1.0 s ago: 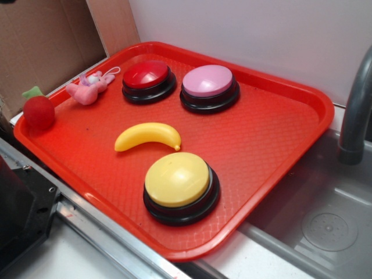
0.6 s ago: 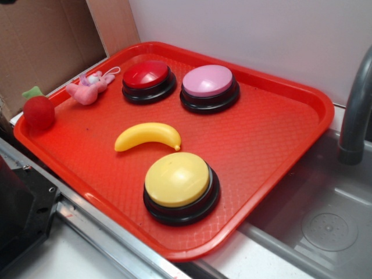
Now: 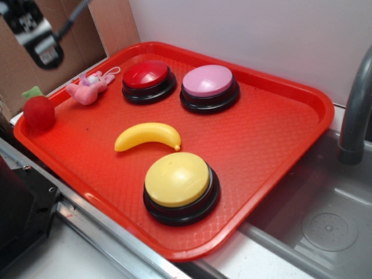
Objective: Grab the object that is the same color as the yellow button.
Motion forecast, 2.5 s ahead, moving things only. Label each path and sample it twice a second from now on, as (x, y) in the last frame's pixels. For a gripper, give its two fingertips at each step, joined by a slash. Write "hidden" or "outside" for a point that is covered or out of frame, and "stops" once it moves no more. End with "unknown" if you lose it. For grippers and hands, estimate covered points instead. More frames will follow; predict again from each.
yellow toy banana: (148, 135) (148, 135) (148, 135) (148, 132) (146, 131) (137, 124)
robot's right gripper: (36, 33)/(56, 54) (78, 75)/(95, 100) (107, 99)/(123, 123) (137, 118)/(151, 144) (143, 125)/(155, 148) (141, 130)/(151, 146)

